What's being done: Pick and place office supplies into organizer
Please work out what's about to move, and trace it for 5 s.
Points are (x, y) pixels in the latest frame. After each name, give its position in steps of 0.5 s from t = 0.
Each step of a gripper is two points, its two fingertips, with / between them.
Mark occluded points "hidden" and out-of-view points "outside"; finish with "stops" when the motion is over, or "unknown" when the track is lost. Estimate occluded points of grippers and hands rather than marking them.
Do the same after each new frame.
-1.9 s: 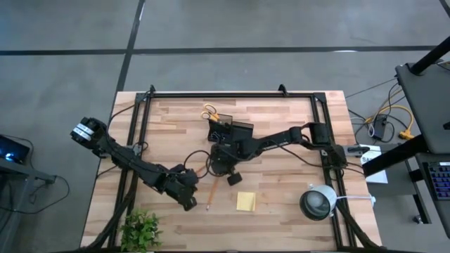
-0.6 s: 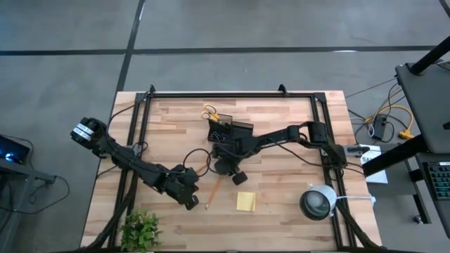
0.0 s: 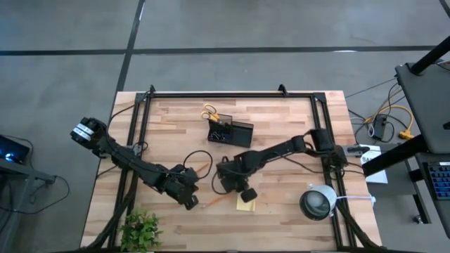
orange pencil: (220, 199) (216, 199) (212, 198) (210, 195) (210, 194) (210, 194) (209, 192) (207, 189) stops
robot's left gripper: (198, 189)/(198, 189) (201, 190)/(201, 190) (197, 197)/(197, 197) (197, 197)/(197, 198) (197, 197)/(197, 197) (197, 196)/(197, 196) (197, 196)/(197, 196) (189, 195)/(190, 196) (190, 192)/(191, 198) (187, 187)/(188, 193) (191, 190)/(192, 196)
robot's right gripper: (236, 191)/(235, 189) (234, 192)/(234, 192) (229, 191)/(229, 191) (229, 188)/(228, 186) (231, 187)/(229, 182) (231, 185)/(231, 185) stops

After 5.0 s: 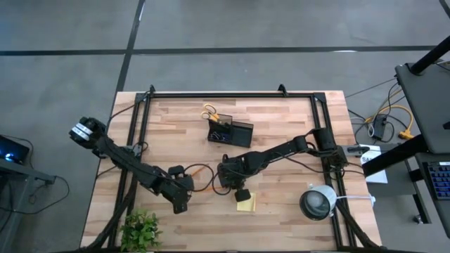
orange pencil: (207, 188) (207, 188) (205, 169) (203, 150) (208, 136) (218, 127) (221, 121) (219, 118) stops
robot's left gripper: (191, 190)/(192, 196) (192, 190)/(193, 193) (191, 189)/(191, 190) (184, 164)/(184, 164) (185, 117)/(185, 117) (199, 105)/(199, 105) (214, 110)/(213, 112) (205, 114)/(203, 120) (194, 173)/(195, 178) (180, 182)/(184, 185) (174, 187)/(179, 189)
robot's right gripper: (231, 186)/(231, 186) (231, 186)/(231, 186) (232, 183)/(232, 183) (243, 179)/(243, 179) (245, 186)/(245, 186) (245, 186)/(245, 186) (243, 182)/(243, 182) (244, 185)/(244, 185) (224, 185)/(224, 185) (204, 171)/(204, 171) (201, 167)/(201, 167)

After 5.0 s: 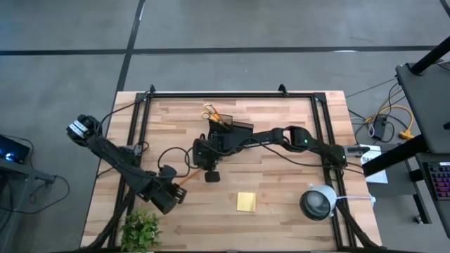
orange pencil: (192, 175) (192, 175) (192, 175) (191, 176) (192, 177) (193, 178) (193, 178) (195, 181) (197, 184) (200, 189) (201, 193)
robot's left gripper: (174, 187)/(179, 189) (171, 189)/(175, 192) (172, 188)/(176, 191) (171, 191)/(174, 194) (172, 194)/(176, 197) (169, 189)/(172, 192) (170, 185)/(173, 189) (171, 176)/(174, 179) (173, 187)/(176, 190) (175, 192)/(178, 196) (178, 195)/(181, 198)
robot's right gripper: (201, 167)/(201, 167) (212, 169)/(212, 169) (200, 161)/(200, 161) (201, 162)/(201, 162) (204, 162)/(204, 162) (209, 170)/(209, 170) (213, 185)/(213, 185) (208, 165)/(208, 165) (212, 166)/(212, 166) (216, 175)/(216, 175) (218, 181)/(218, 181)

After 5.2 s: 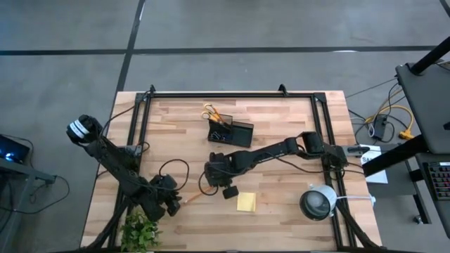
orange pencil: (200, 194) (199, 195) (198, 195) (198, 193) (198, 193) (197, 193) (197, 192) (197, 191) (198, 190) (197, 181) (191, 145)
robot's left gripper: (179, 196)/(182, 199) (180, 198)/(182, 202) (181, 200)/(183, 204) (180, 200)/(183, 204) (181, 202)/(183, 206) (181, 197)/(183, 201) (183, 196)/(185, 201) (184, 197)/(185, 202) (186, 199)/(186, 199) (181, 193)/(181, 193) (174, 150)/(174, 150)
robot's right gripper: (217, 181)/(217, 179) (220, 184)/(218, 179) (220, 182)/(219, 181) (220, 182)/(220, 182) (221, 183)/(221, 183) (221, 183)/(221, 183) (221, 183)/(221, 183) (220, 183)/(220, 183) (220, 183)/(220, 183) (229, 178)/(228, 177) (249, 162)/(250, 160)

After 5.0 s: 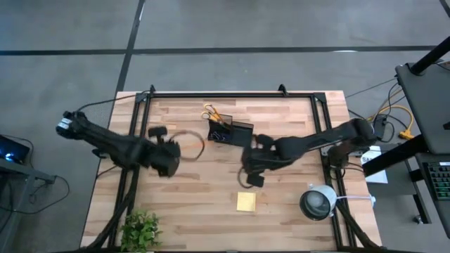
orange pencil: (191, 145) (208, 121) (215, 118) (217, 119) (217, 118) (216, 118) (216, 118) (216, 119) (217, 120) stops
robot's left gripper: (174, 150)/(174, 150) (183, 125)/(183, 125) (197, 120)/(197, 120) (196, 122)/(197, 123) (196, 112)/(197, 115) (191, 113)/(194, 118) (188, 108)/(193, 111) (198, 110)/(202, 113) (192, 107)/(196, 110) (197, 115)/(200, 119) (221, 159)/(222, 164)
robot's right gripper: (249, 162)/(250, 160) (259, 159)/(260, 157) (254, 161)/(254, 159) (255, 161)/(256, 159) (252, 161)/(253, 160) (242, 148)/(242, 147) (239, 141)/(239, 139) (240, 140)/(240, 139) (243, 139)/(244, 137) (252, 154)/(253, 153) (270, 188)/(269, 186)

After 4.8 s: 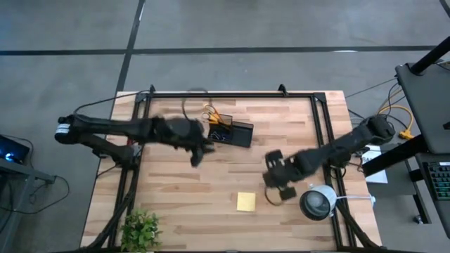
yellow sticky note pad: (246, 202) (246, 202) (246, 202) (246, 201) (244, 201) (239, 191) (239, 172) (246, 138) hidden hidden hidden
robot's left gripper: (212, 141)/(213, 146) (232, 177)/(232, 183) (238, 191)/(238, 196) (239, 195)/(240, 200) (239, 196)/(239, 200) (239, 197)/(239, 202) (219, 180)/(220, 185) (213, 167)/(215, 173) (213, 177)/(215, 182) stops
robot's right gripper: (270, 177)/(270, 175) (263, 198)/(260, 193) (259, 207)/(253, 201) (254, 209)/(248, 204) (251, 205)/(248, 202) (243, 201)/(243, 201) (240, 184)/(240, 184) (246, 143)/(246, 143) (241, 135)/(241, 135) (238, 138)/(238, 138) (235, 144)/(235, 138)

